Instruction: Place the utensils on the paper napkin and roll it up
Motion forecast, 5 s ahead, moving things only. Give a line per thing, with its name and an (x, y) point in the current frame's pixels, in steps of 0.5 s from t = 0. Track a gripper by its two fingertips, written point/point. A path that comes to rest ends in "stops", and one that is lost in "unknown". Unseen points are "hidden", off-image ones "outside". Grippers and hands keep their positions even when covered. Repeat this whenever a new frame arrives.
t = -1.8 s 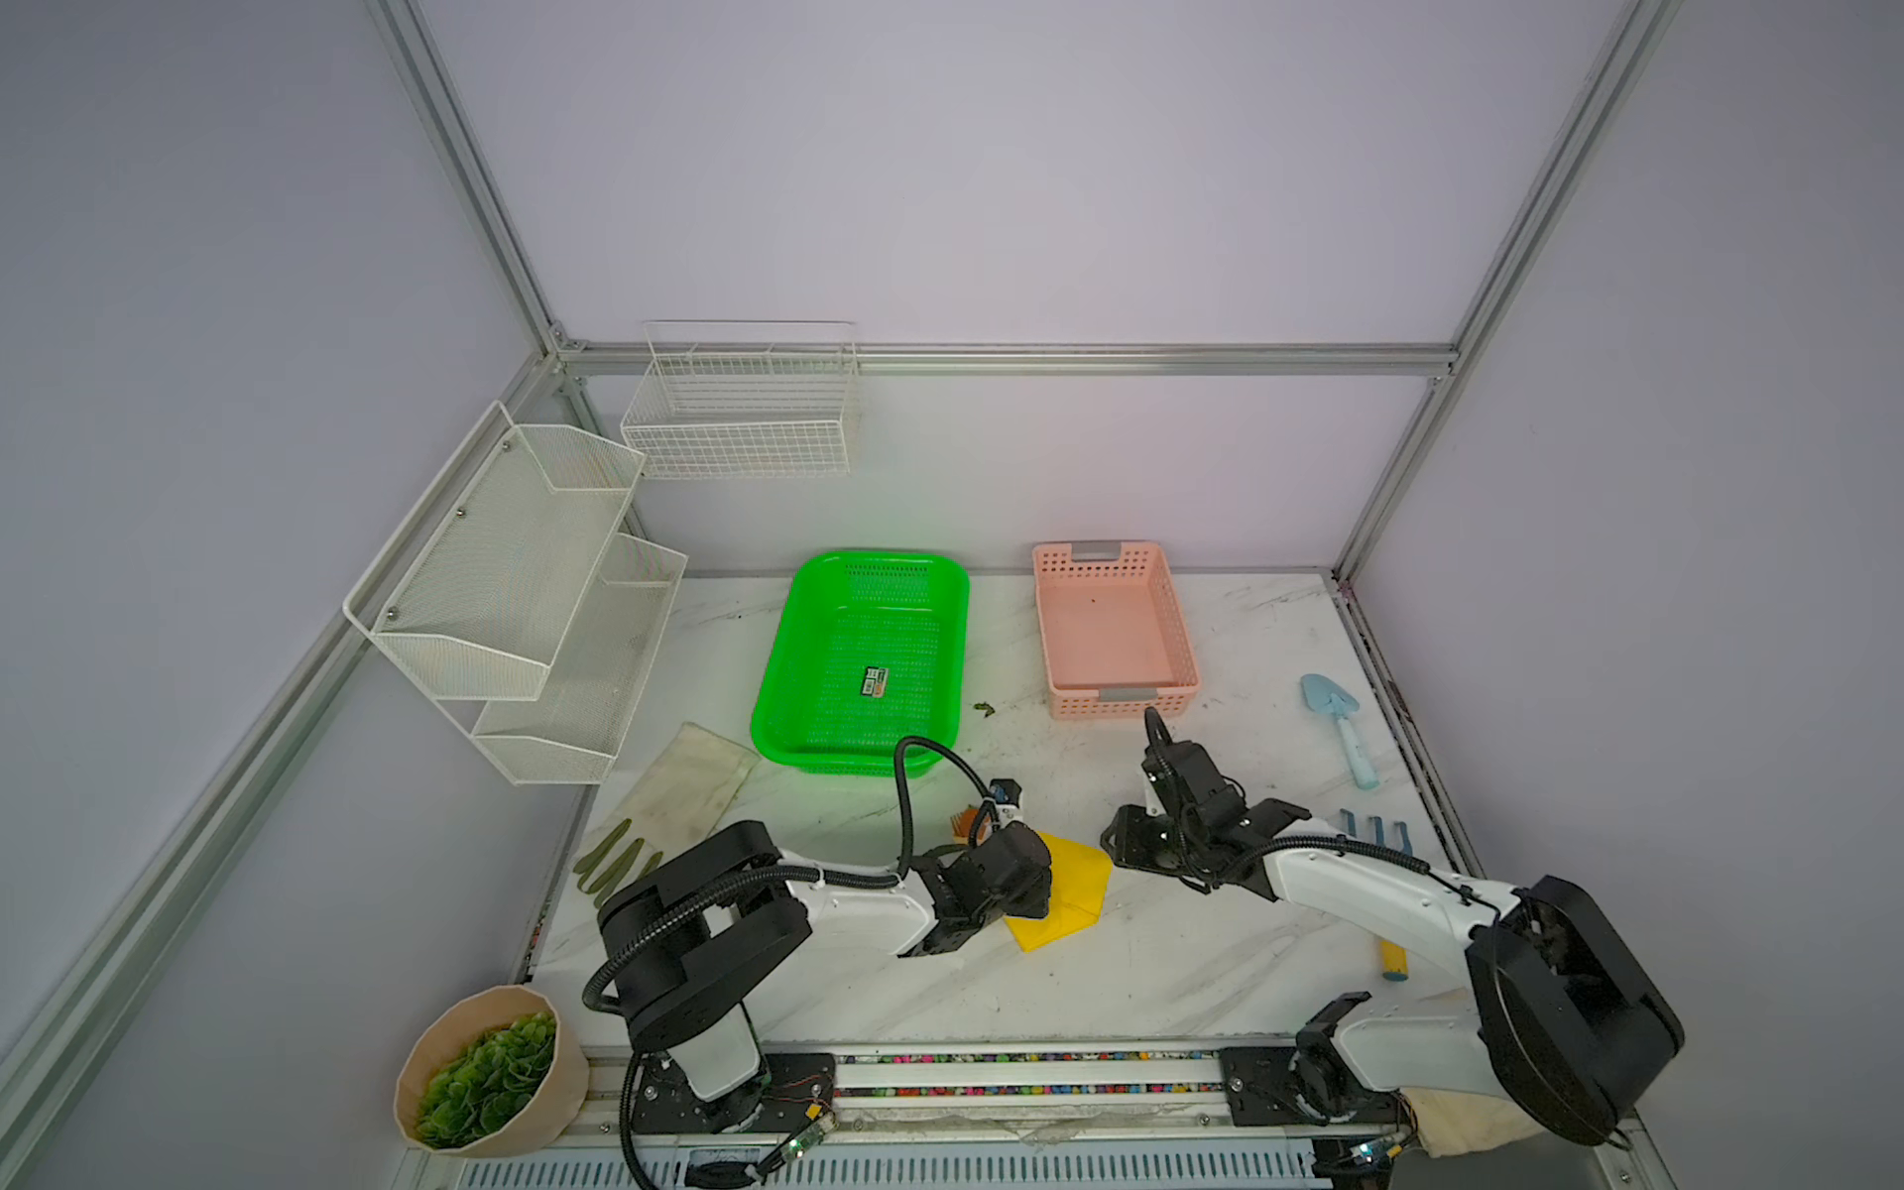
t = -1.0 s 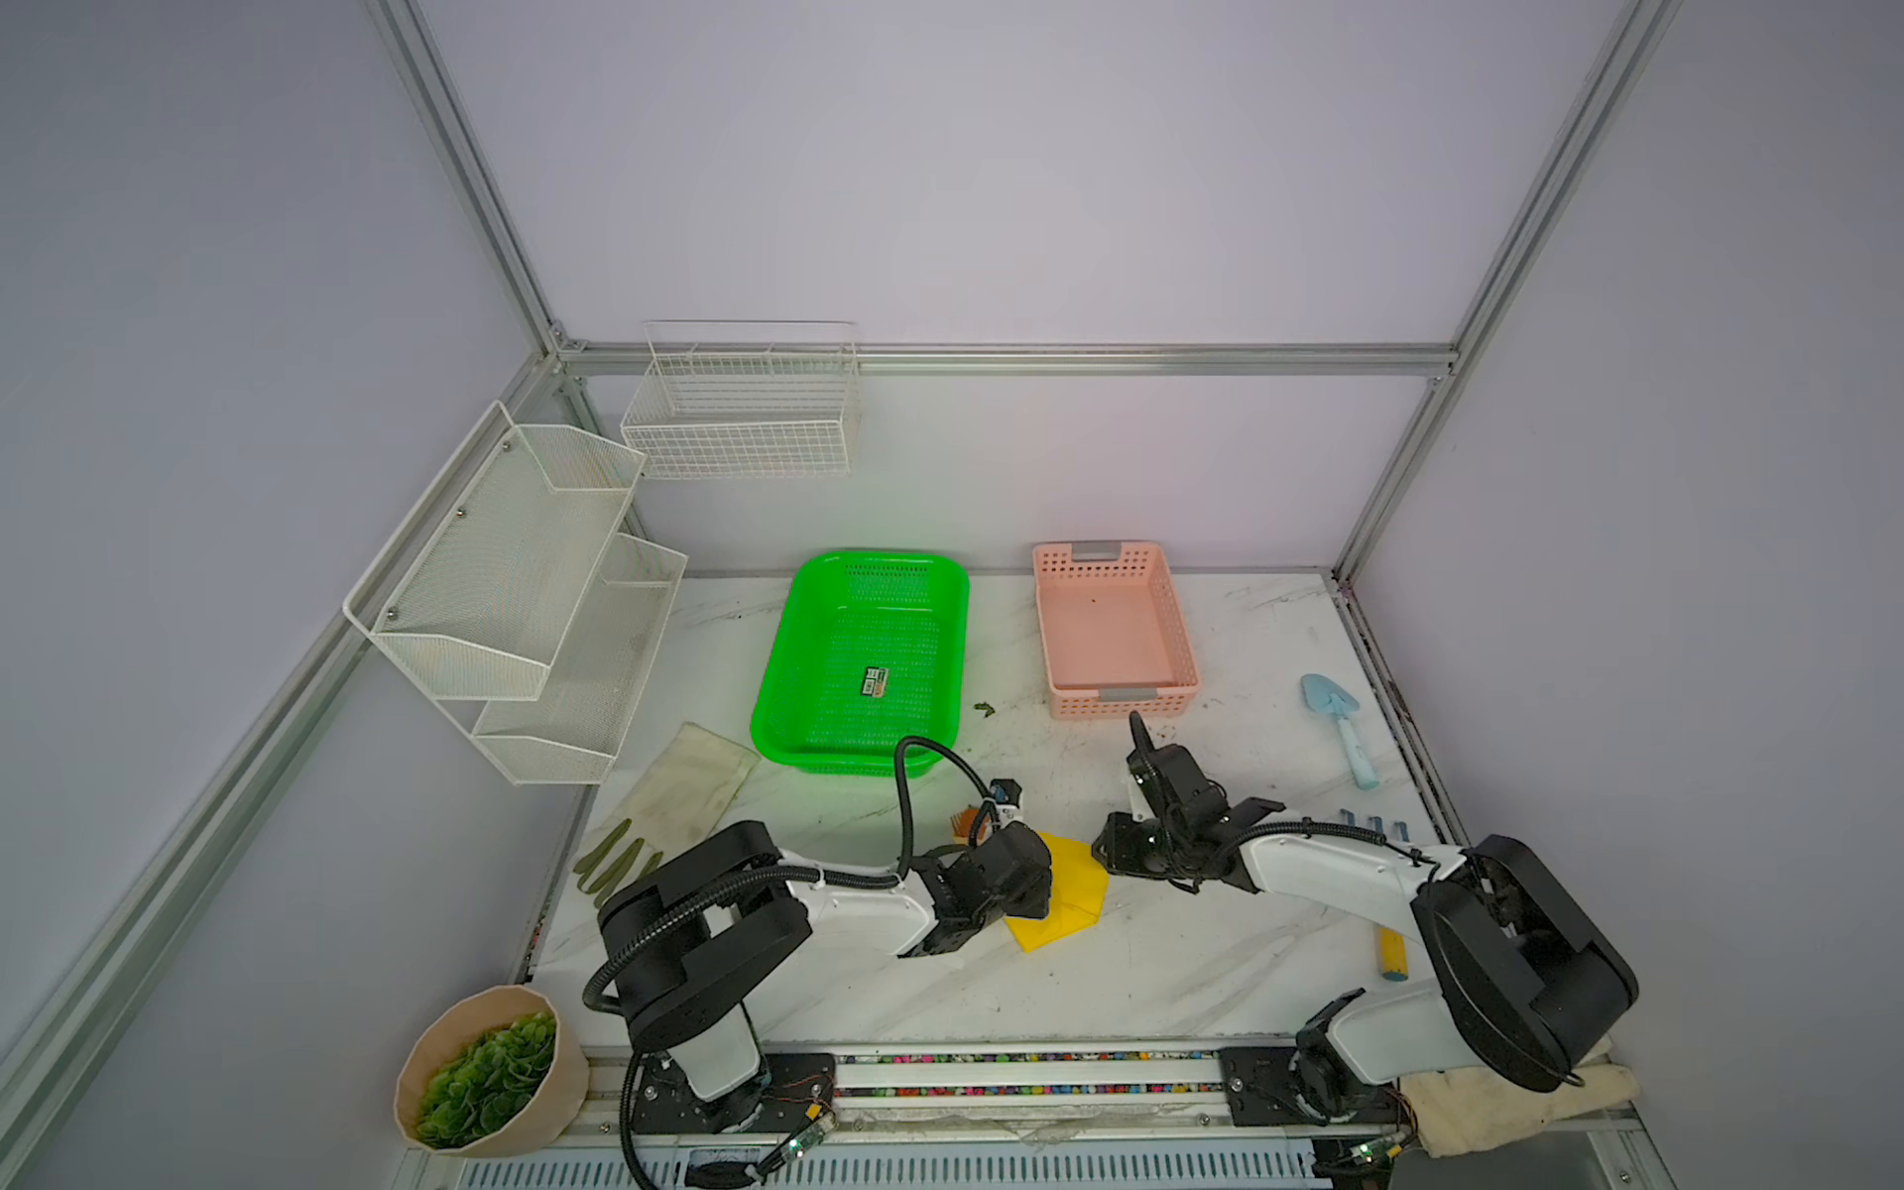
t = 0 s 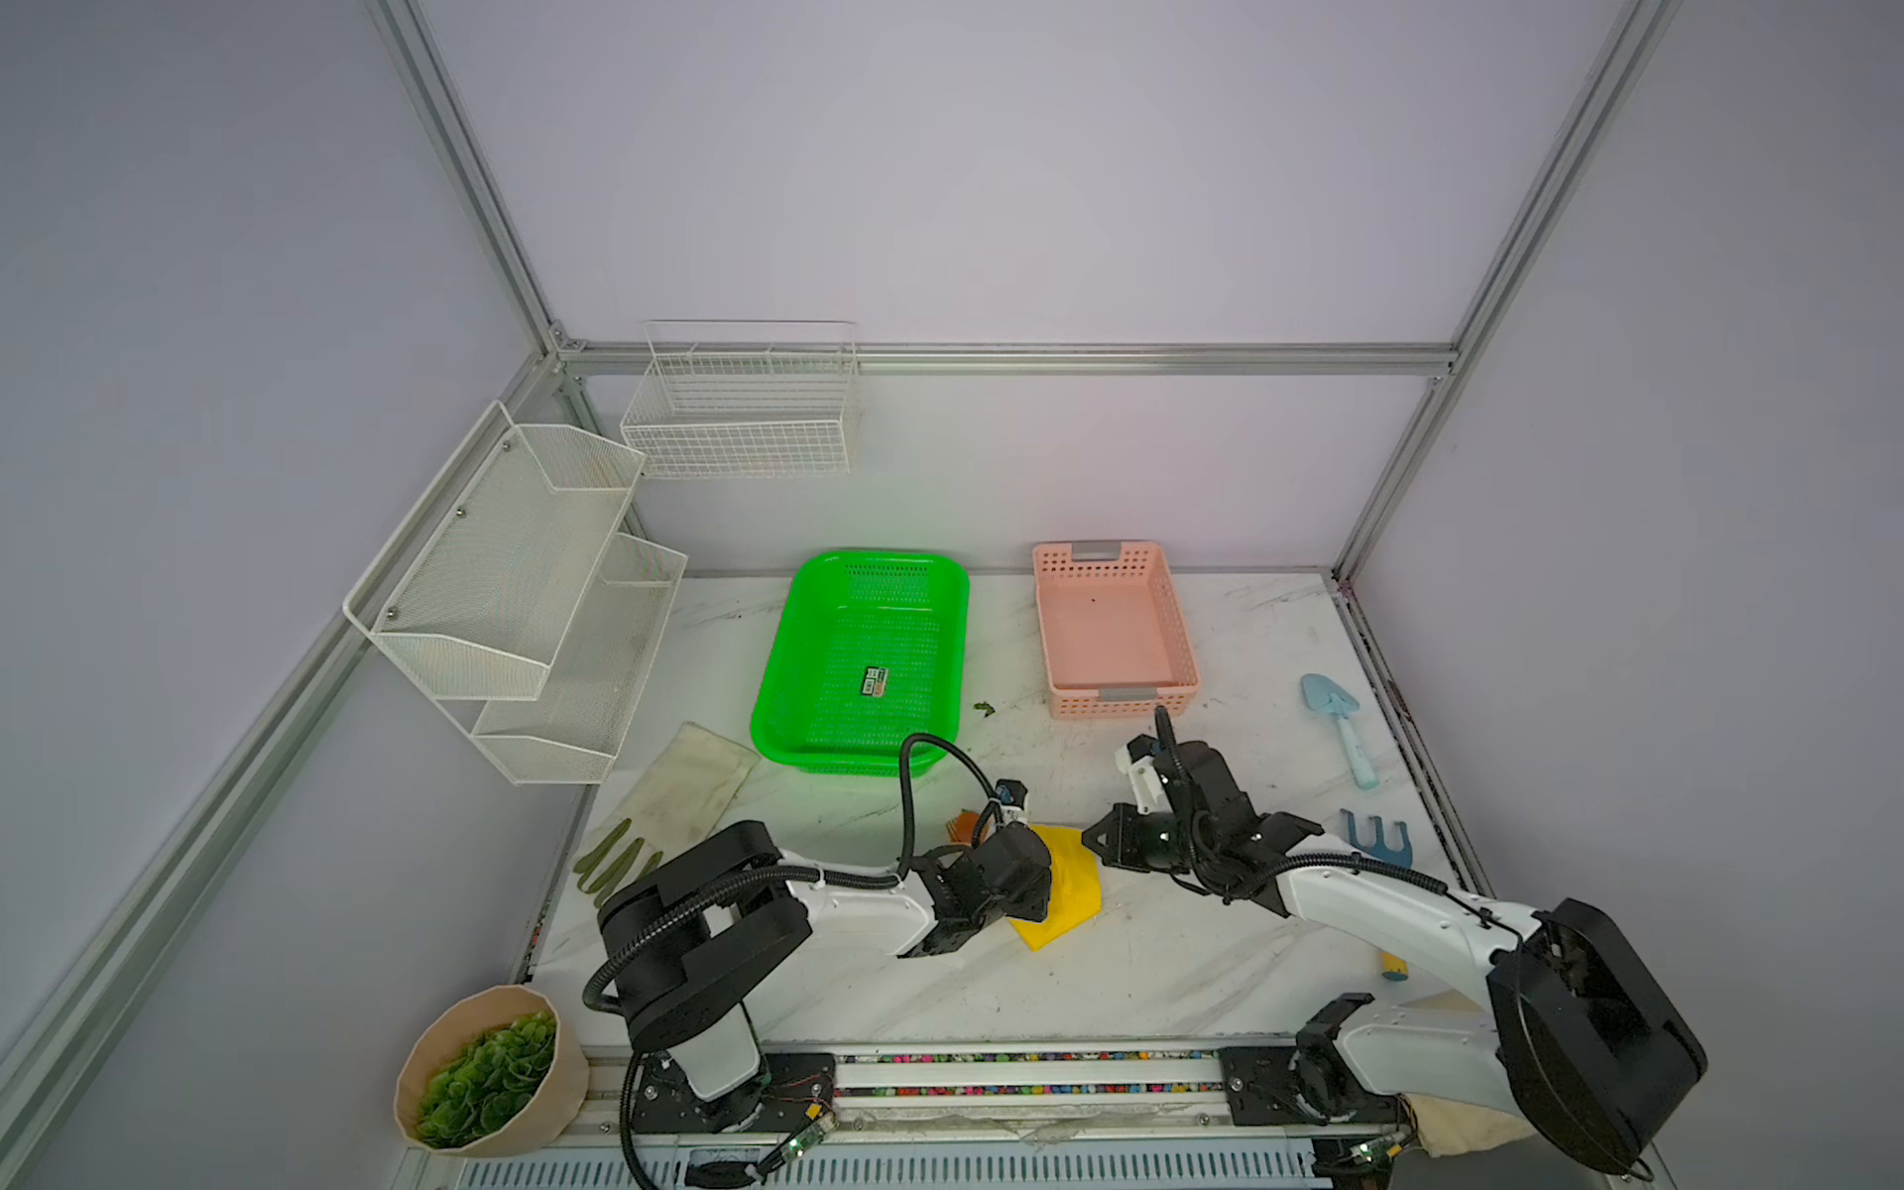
robot's left gripper: (1023, 868)/(1042, 871) (1009, 862)/(1030, 865) (987, 876)/(1008, 879) (983, 883)/(1006, 887) (990, 890)/(1012, 894) (993, 888)/(1014, 892) (992, 887)/(1013, 891) (987, 885)/(1008, 889) (988, 871)/(1010, 874) stops
robot's right gripper: (1086, 838)/(1086, 838) (1079, 839)/(1079, 839) (1075, 842)/(1076, 842) (1052, 854)/(1052, 854) (1036, 855)/(1036, 855) (1013, 870)/(1013, 870) (1008, 874)/(1008, 874) (1017, 901)/(1017, 901) stops

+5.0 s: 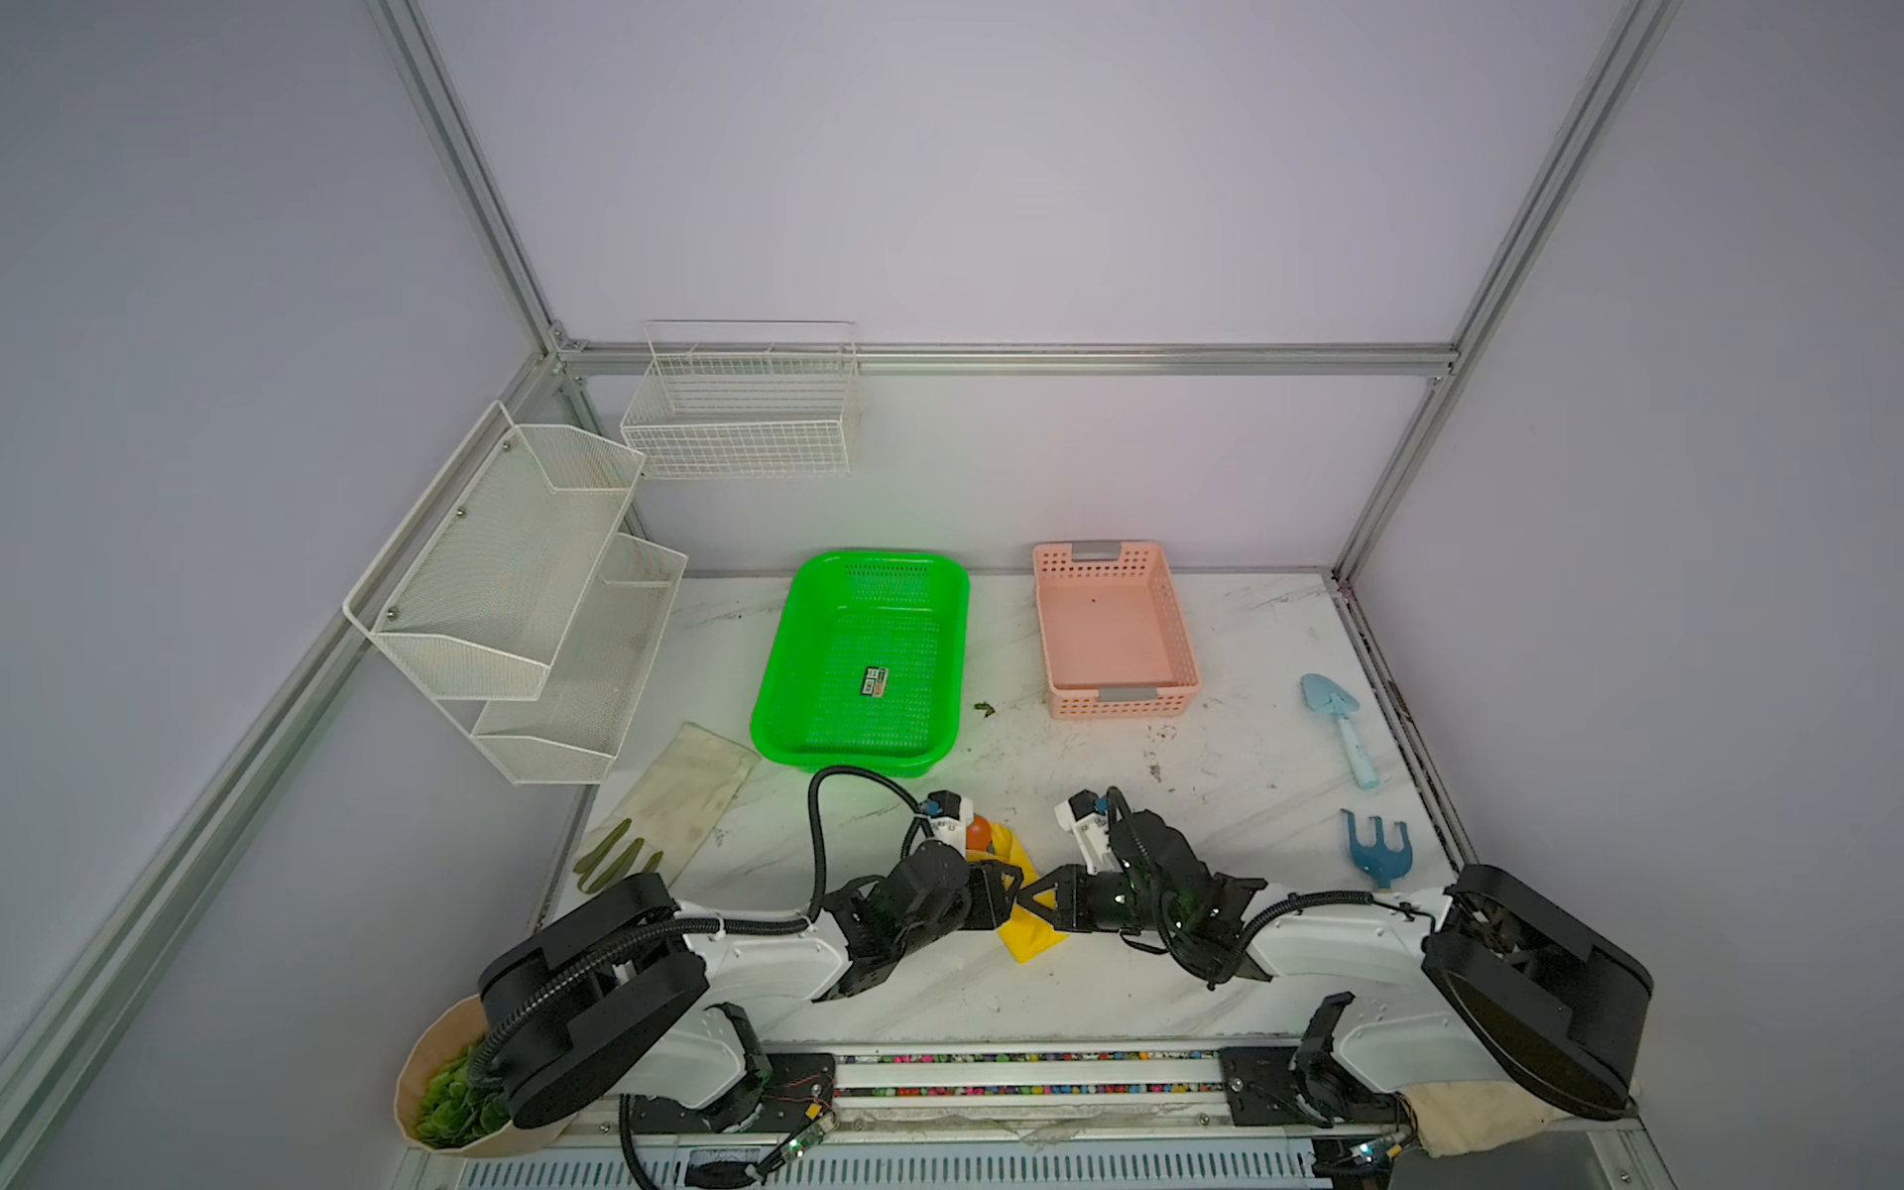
robot's left gripper: (994, 876)/(1021, 875) (1006, 879)/(1025, 876) (1011, 878)/(1014, 877) (1011, 878)/(1013, 877) (1010, 875)/(1011, 874) (1008, 873)/(1009, 873) (1009, 874)/(1010, 874) (1006, 873)/(1007, 872) (995, 872)/(995, 871) (982, 885)/(983, 884) (974, 898)/(975, 898)
robot's right gripper: (1019, 899)/(1020, 899) (1017, 906)/(1018, 906) (1016, 904)/(1017, 904) (1021, 902)/(1022, 902) (1036, 941)/(1036, 941) (1032, 932)/(1032, 932) stops

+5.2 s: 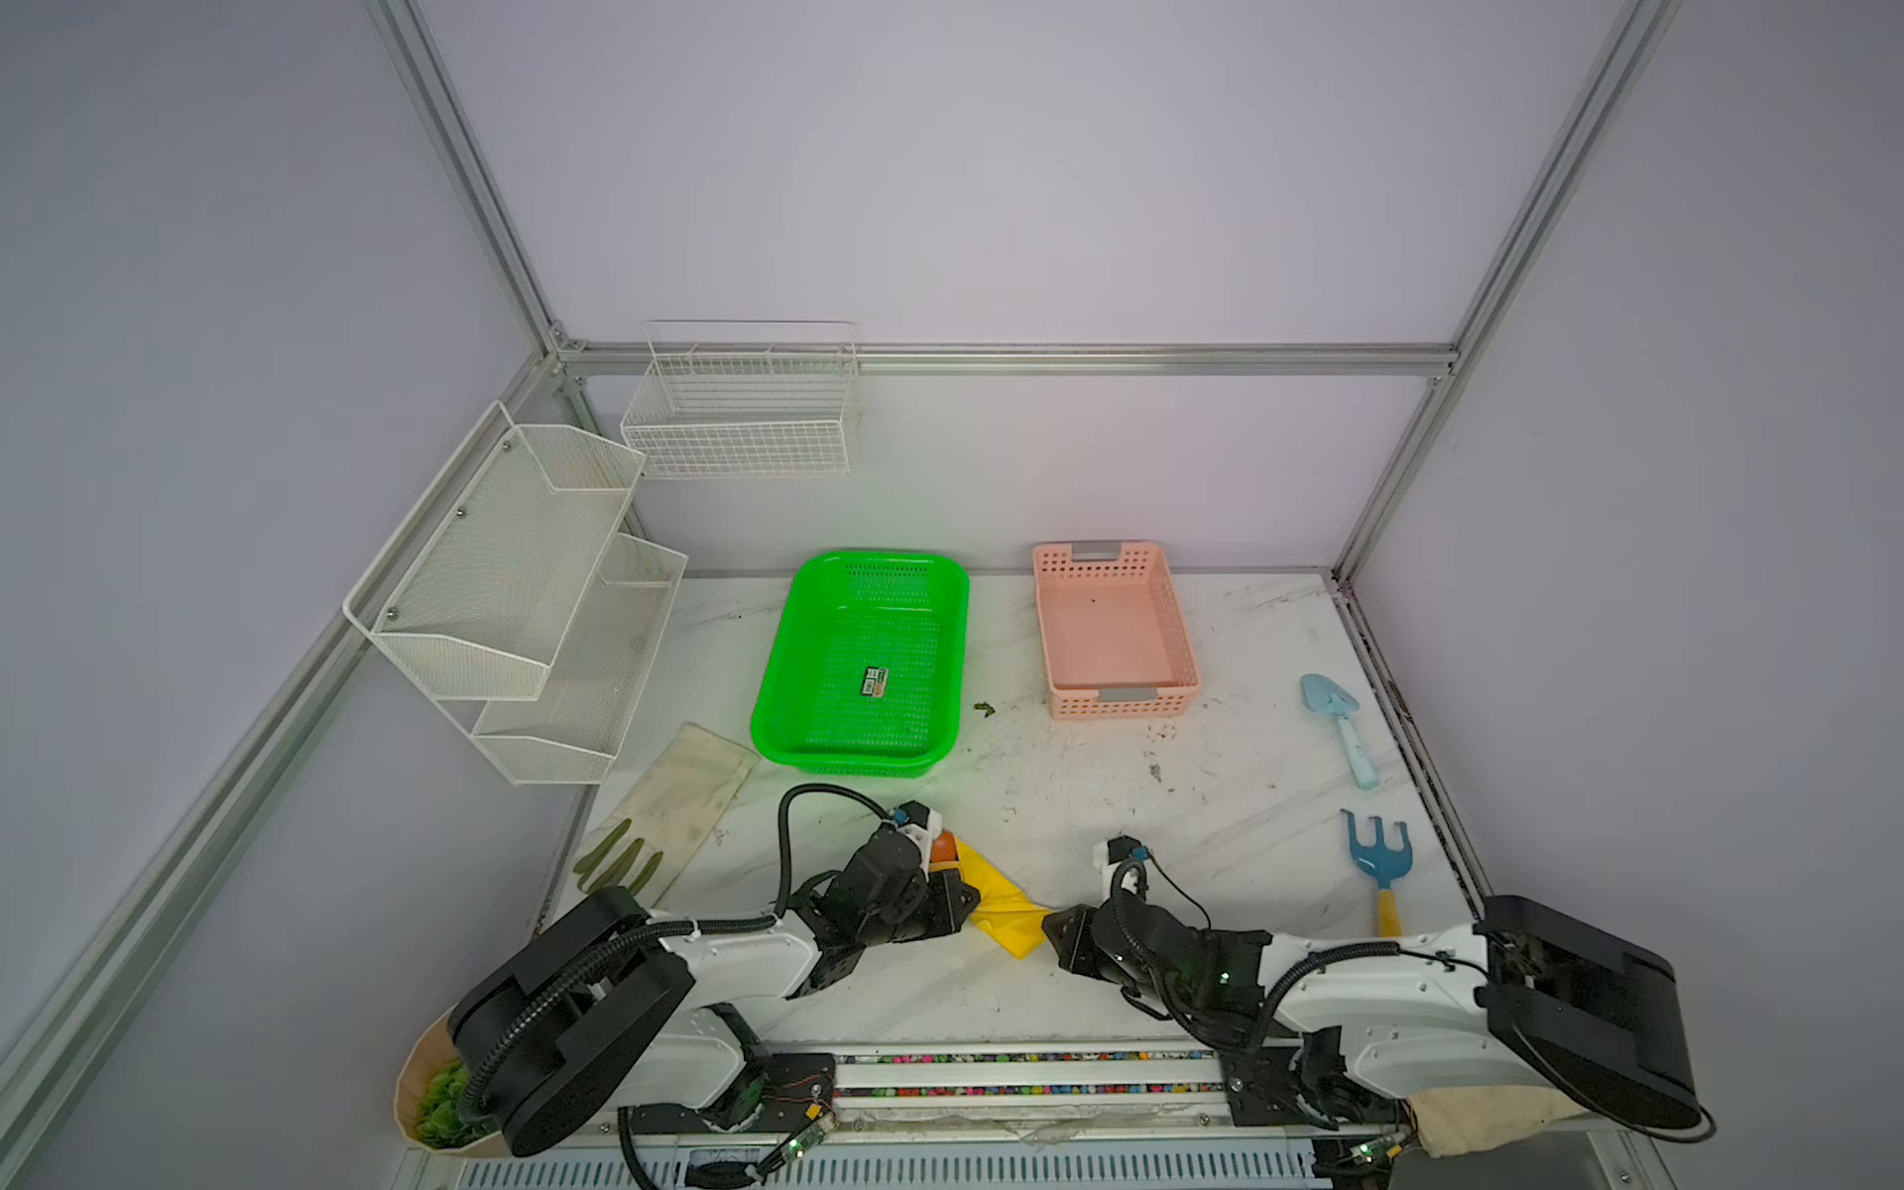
robot's left gripper: (974, 898)/(976, 898) (976, 898)/(977, 897) (976, 897)/(977, 897) (974, 895)/(981, 894) (931, 884)/(956, 881) (955, 870)/(980, 867) (991, 868)/(1011, 865) (987, 879)/(1004, 876) stops
robot's right gripper: (1046, 920)/(1054, 922) (1028, 870)/(1031, 870) (1005, 921)/(1006, 921) (999, 927)/(999, 927) (996, 940)/(996, 939) (992, 940)/(992, 940) (987, 941)/(988, 941) (1001, 943)/(1002, 943) (1001, 935)/(1006, 935) (1031, 863)/(1031, 863) (1050, 918)/(1051, 918)

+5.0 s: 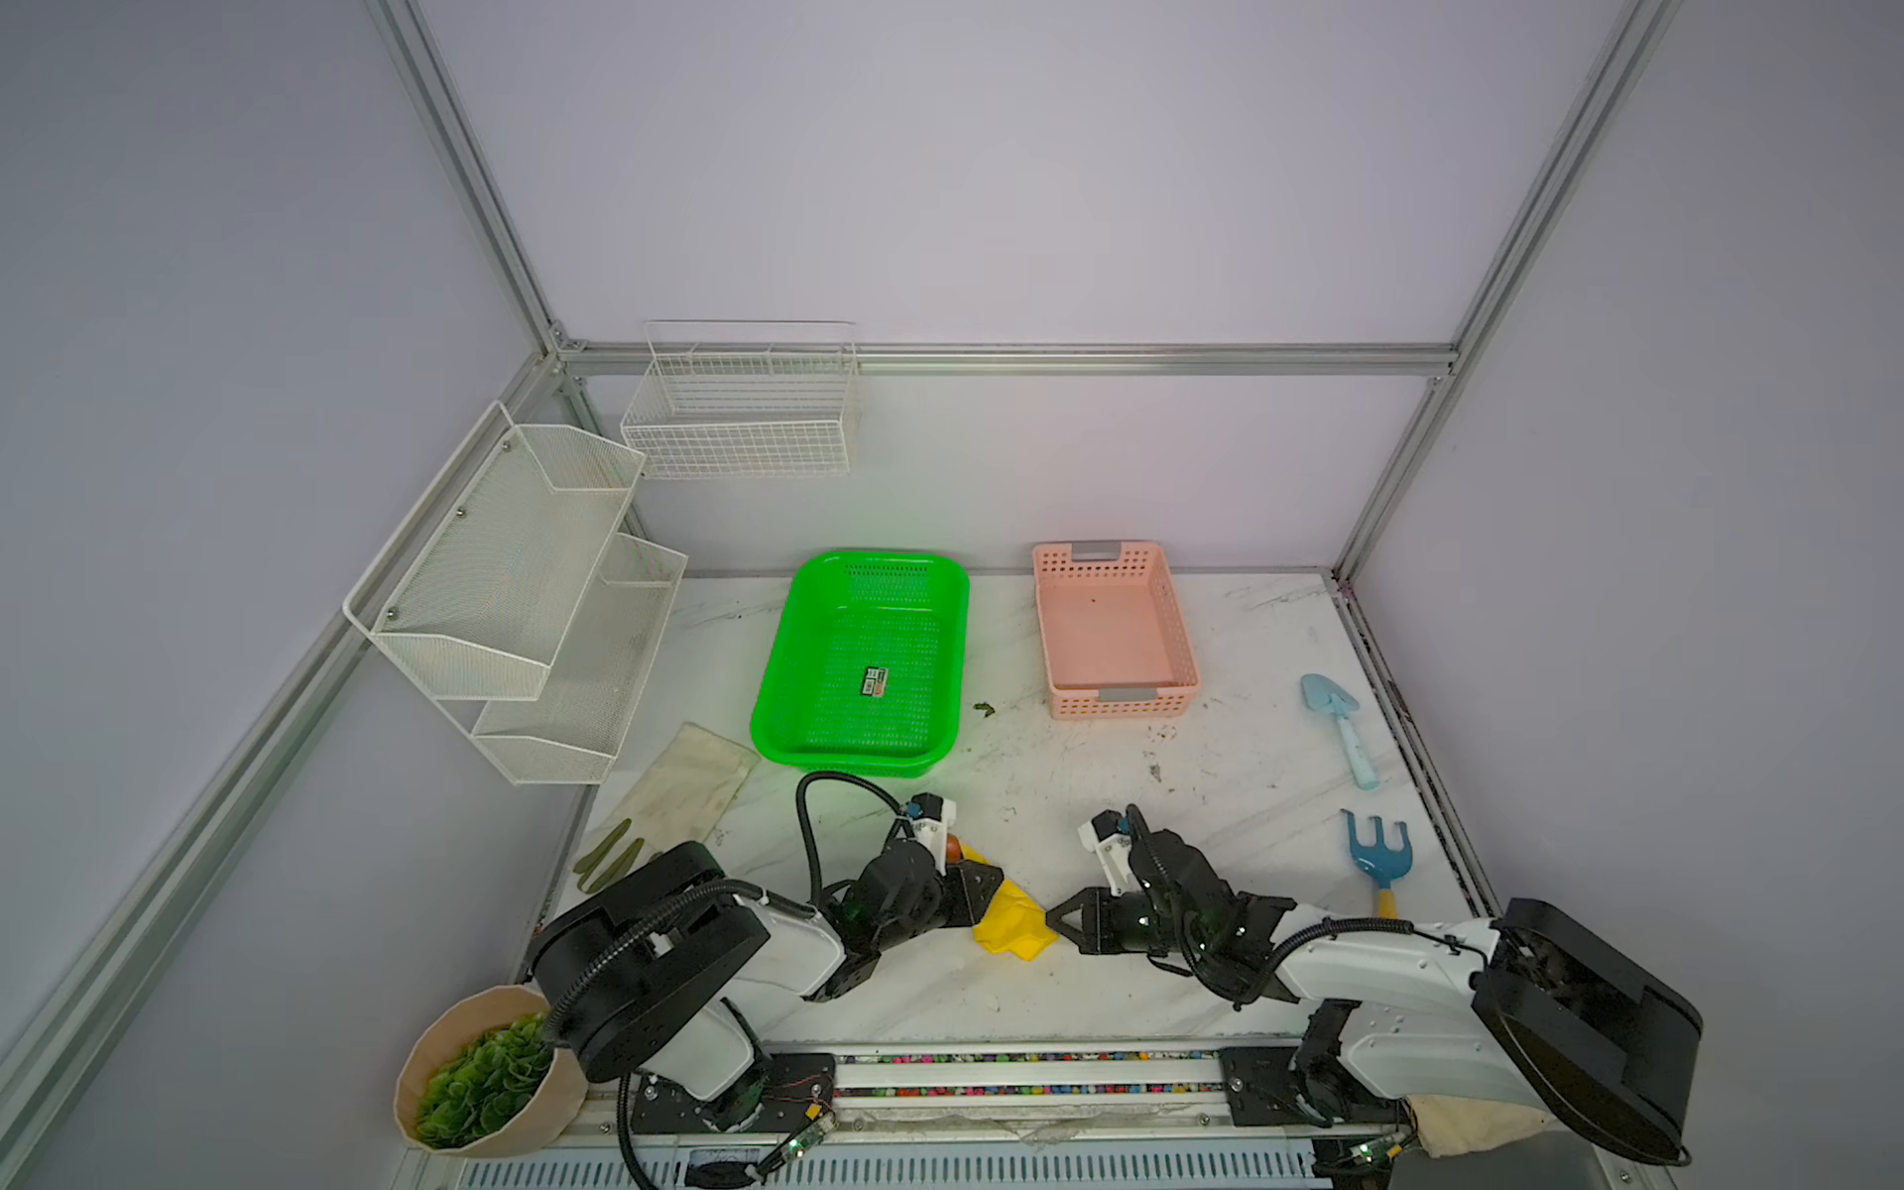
yellow paper napkin: (1006, 907) (1002, 911) (997, 915) (993, 917) stops
orange spoon: (979, 887) (975, 890) hidden hidden hidden hidden (937, 899) (940, 901) (946, 898) hidden hidden
robot's left gripper: (990, 879)/(1001, 878) (987, 878)/(997, 877) (970, 882)/(987, 882) (976, 878)/(992, 878) (967, 882)/(982, 882) (948, 873)/(980, 873) (911, 908)/(937, 902) (919, 907)/(949, 897) (931, 904)/(954, 896) (955, 876)/(975, 872) (950, 857)/(975, 855)
robot's right gripper: (1048, 920)/(1049, 920) (1035, 945)/(1035, 945) (1033, 942)/(1034, 942) (1019, 890)/(1019, 889) (1012, 916)/(1012, 915) (1002, 933)/(1003, 933) (998, 933)/(999, 933) (1001, 935)/(1002, 935) (998, 943)/(999, 943) (991, 964)/(992, 964) (981, 967)/(981, 967)

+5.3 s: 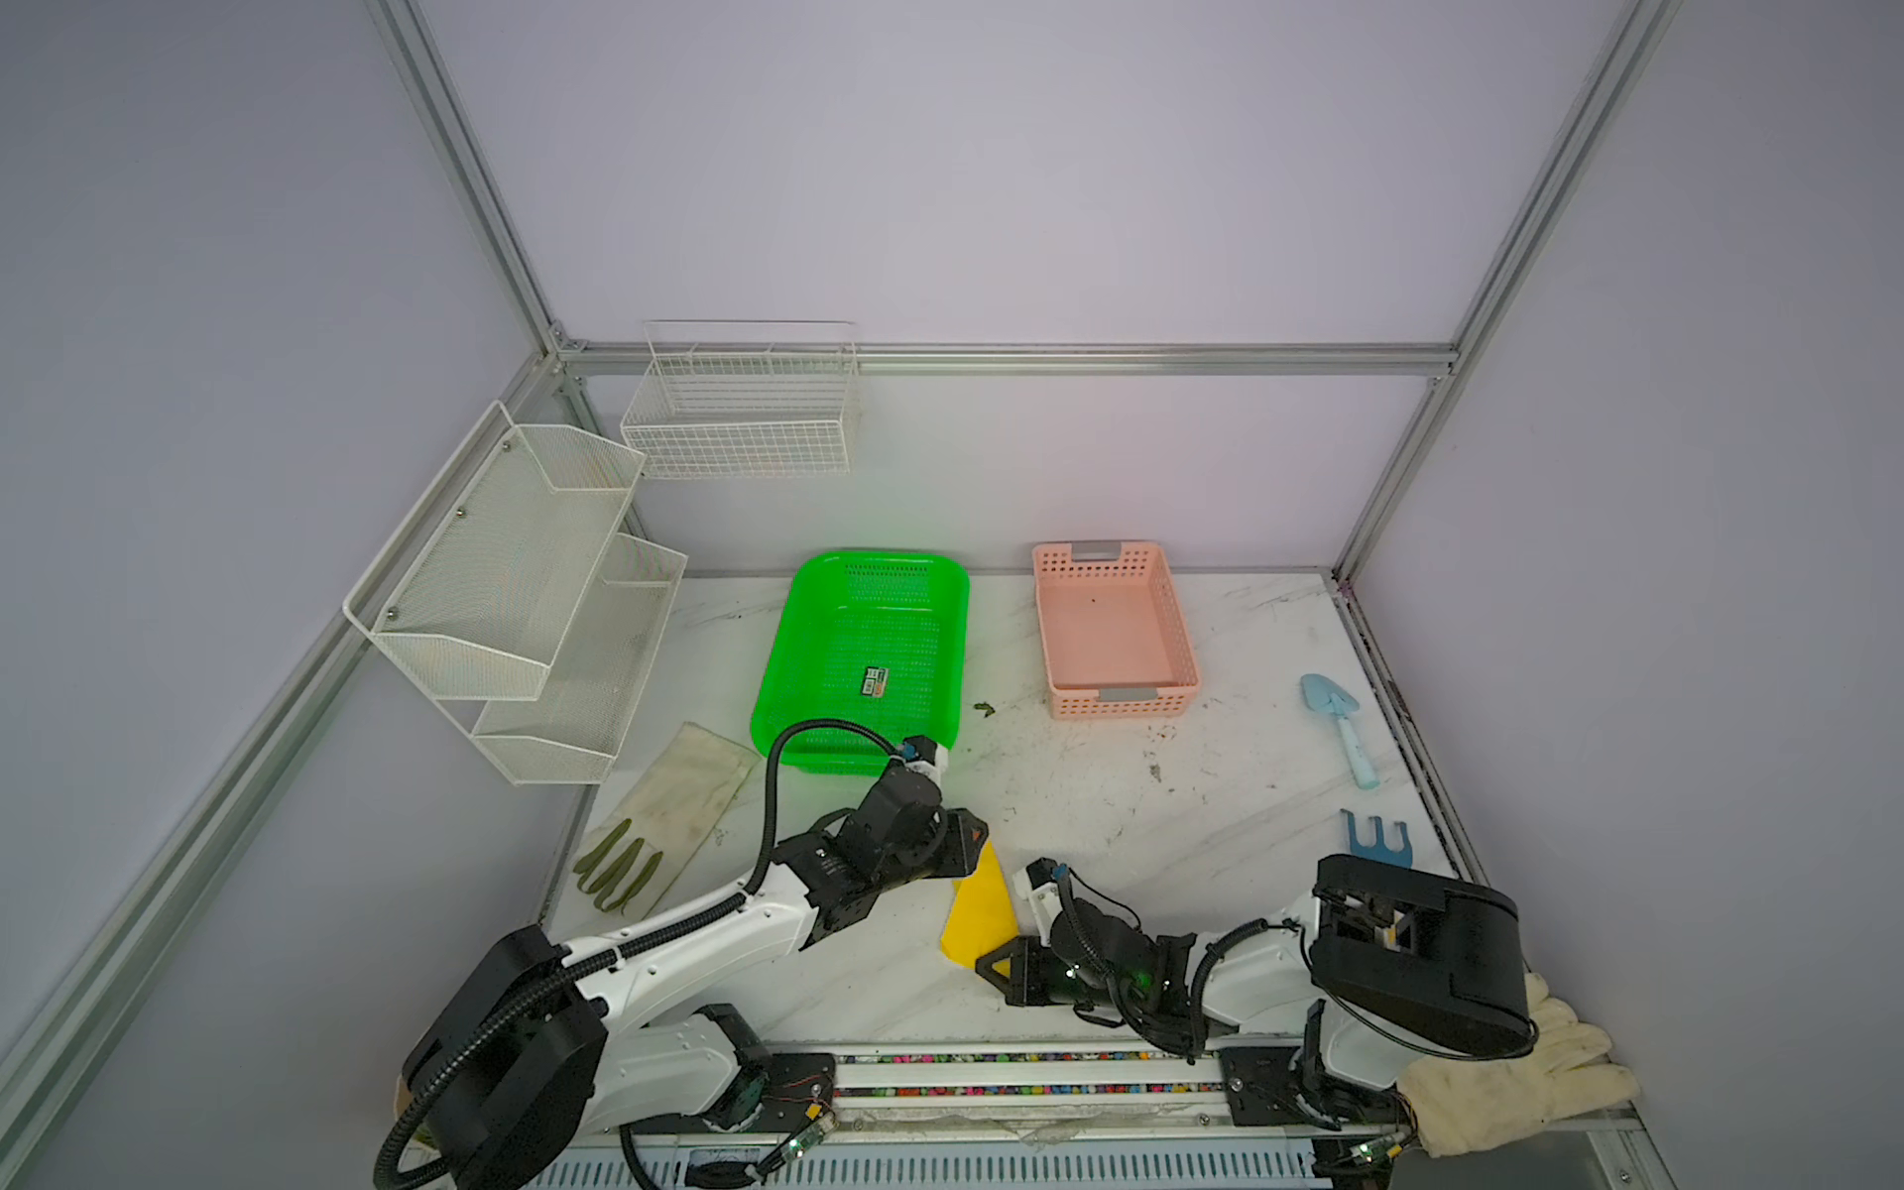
robot's left gripper: (962, 832)/(986, 830) (989, 869)/(1007, 866) (989, 882)/(1005, 879) (993, 881)/(1007, 879) (998, 880)/(1011, 879) (999, 881)/(1012, 879) (989, 882)/(1004, 882) stops
robot's right gripper: (980, 966)/(981, 966) (982, 965)/(983, 965) (986, 964)/(986, 964) (1000, 896)/(1005, 896) (1026, 917)/(1027, 917) (1012, 953)/(1013, 952) (1007, 958)/(1007, 958) (1003, 963)/(1004, 963) (1006, 909)/(1006, 909) stops

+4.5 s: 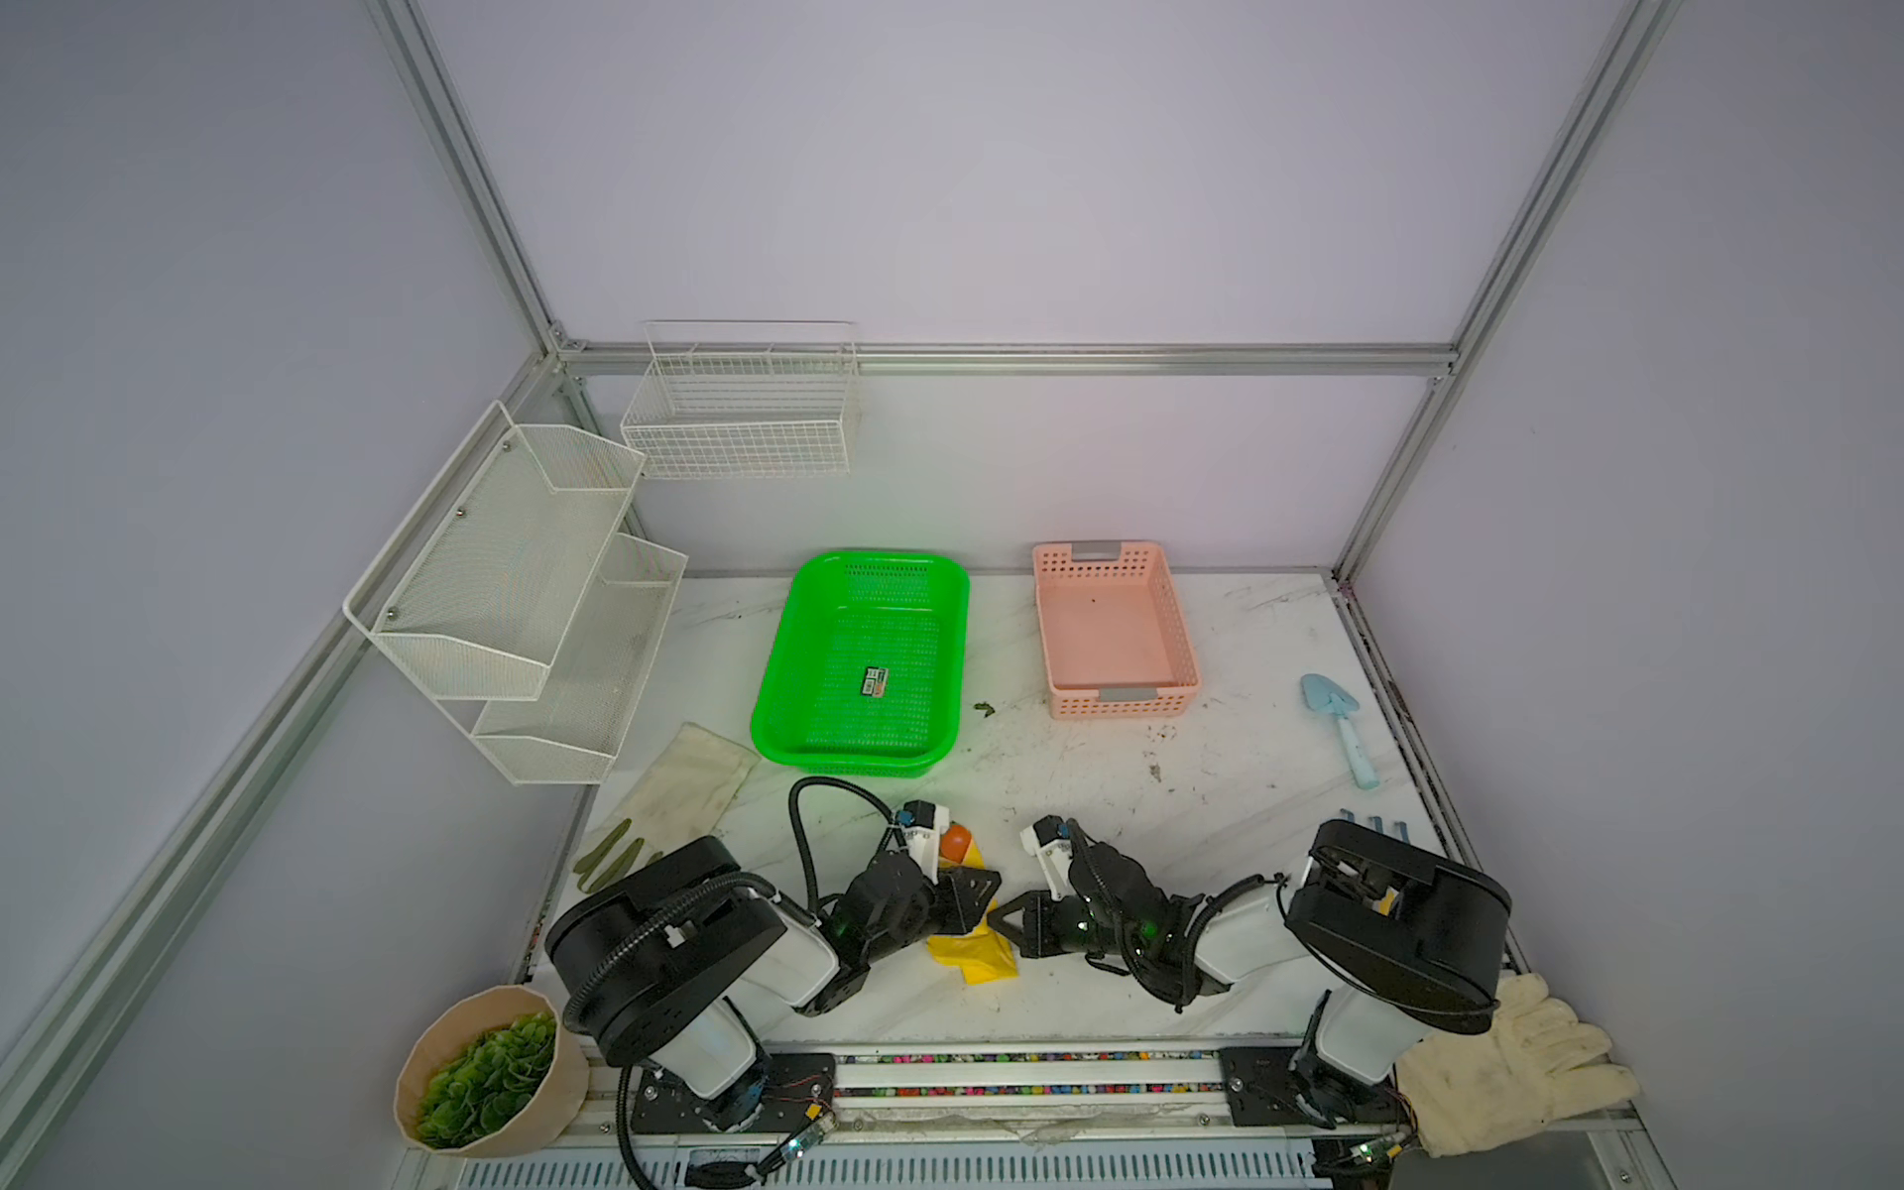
robot's left gripper: (983, 881)/(997, 881) (982, 881)/(996, 881) (983, 881)/(996, 881) (982, 882)/(995, 882) (982, 882)/(995, 882) (973, 884)/(989, 884) (952, 884)/(969, 884) (913, 881)/(935, 879) (896, 908)/(931, 901) (897, 889)/(930, 880) (913, 907)/(948, 899)
robot's right gripper: (990, 921)/(991, 921) (998, 913)/(998, 913) (999, 958)/(1000, 958) (994, 964)/(994, 963) (988, 982)/(989, 982) (982, 950)/(995, 946) (977, 928)/(986, 925) (973, 938)/(977, 936) (967, 953)/(970, 952) stops

